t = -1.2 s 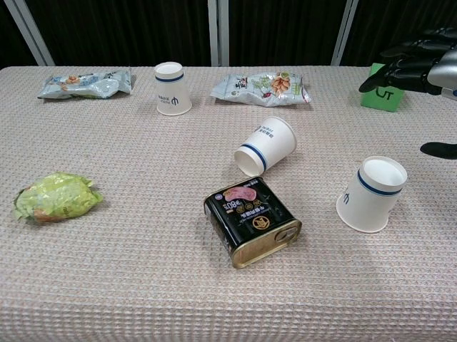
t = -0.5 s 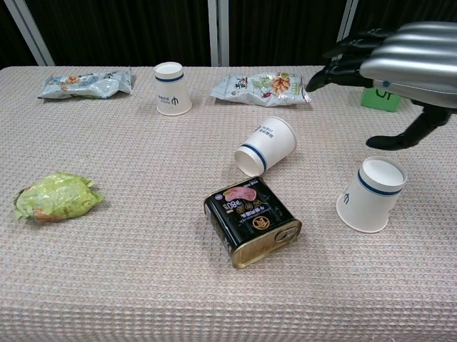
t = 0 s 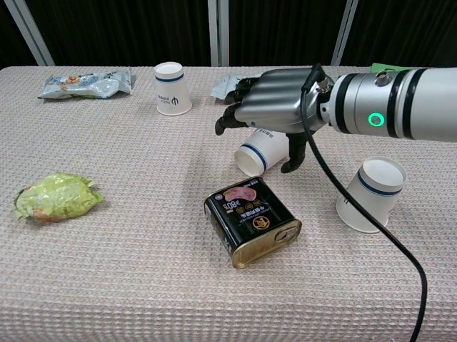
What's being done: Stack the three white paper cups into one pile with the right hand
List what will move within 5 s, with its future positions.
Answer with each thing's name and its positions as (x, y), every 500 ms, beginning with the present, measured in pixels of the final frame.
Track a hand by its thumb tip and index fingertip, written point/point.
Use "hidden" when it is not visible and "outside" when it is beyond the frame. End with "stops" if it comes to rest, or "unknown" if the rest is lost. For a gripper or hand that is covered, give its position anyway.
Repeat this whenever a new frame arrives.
white paper cup with blue stripe: (266, 146) (267, 137) (305, 117) (377, 110) (394, 136) (385, 153) (377, 178) (373, 190) stops
five-fingered robot hand: (282, 170)/(218, 133) (275, 161)/(234, 127) (305, 133)/(289, 94) (376, 119)/(360, 83) (396, 144)/(364, 126) (388, 164)/(356, 139) (404, 192)/(361, 125) (381, 135)/(336, 59) (273, 80)/(246, 26) (192, 78)/(172, 29) (175, 90)/(153, 41)

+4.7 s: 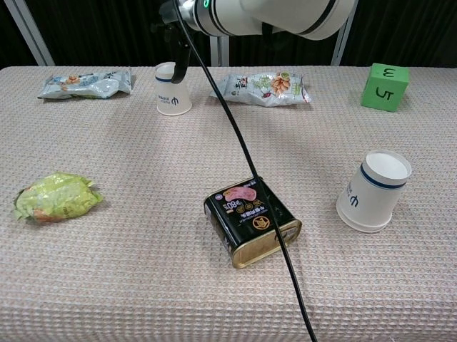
white paper cup with blue stripe: (172, 89) (172, 89) (174, 90) (175, 89) (175, 78) (209, 75) (372, 93) (424, 121) (409, 144) (385, 174) (376, 185)
five-fingered robot hand: (175, 81)/(154, 30) (174, 96)/(153, 48) (177, 93)/(159, 59) (179, 88)/(165, 63) (179, 75)/(166, 51) (224, 65)/(205, 37) (409, 84)/(372, 51) (456, 109)/(434, 76) (453, 137)/(406, 102) (435, 166)/(363, 114) (439, 158)/(372, 89)

